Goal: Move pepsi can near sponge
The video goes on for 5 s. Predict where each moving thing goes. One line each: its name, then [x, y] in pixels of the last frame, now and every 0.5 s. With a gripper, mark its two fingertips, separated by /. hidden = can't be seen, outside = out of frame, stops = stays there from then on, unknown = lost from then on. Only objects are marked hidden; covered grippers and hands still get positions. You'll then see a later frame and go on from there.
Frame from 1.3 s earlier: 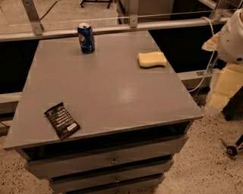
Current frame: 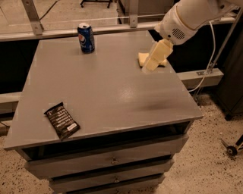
blue pepsi can: [87, 38] [87, 38] [87, 38] [87, 38] [87, 38] [87, 38] [85, 38] [86, 36] [98, 34] [114, 34] [131, 36]
robot gripper: [145, 71]/[156, 28] [134, 68]/[146, 27] [116, 61]/[130, 23] [98, 55]/[116, 21] [84, 51]/[104, 21] [74, 48]/[95, 22] [72, 42]/[85, 24] [76, 36]/[81, 23] [88, 33]/[94, 20] [104, 33]/[110, 20] [123, 36]/[128, 22]

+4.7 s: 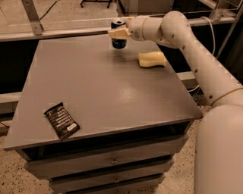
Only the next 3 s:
blue pepsi can: [119, 34] [133, 37] [139, 40] [141, 40] stops
robot gripper: [110, 33]/[115, 20] [125, 37]/[130, 23] [130, 40]/[135, 26] [132, 42]/[141, 26] [131, 48]/[154, 26] [142, 53]/[164, 26] [164, 60]/[181, 26]

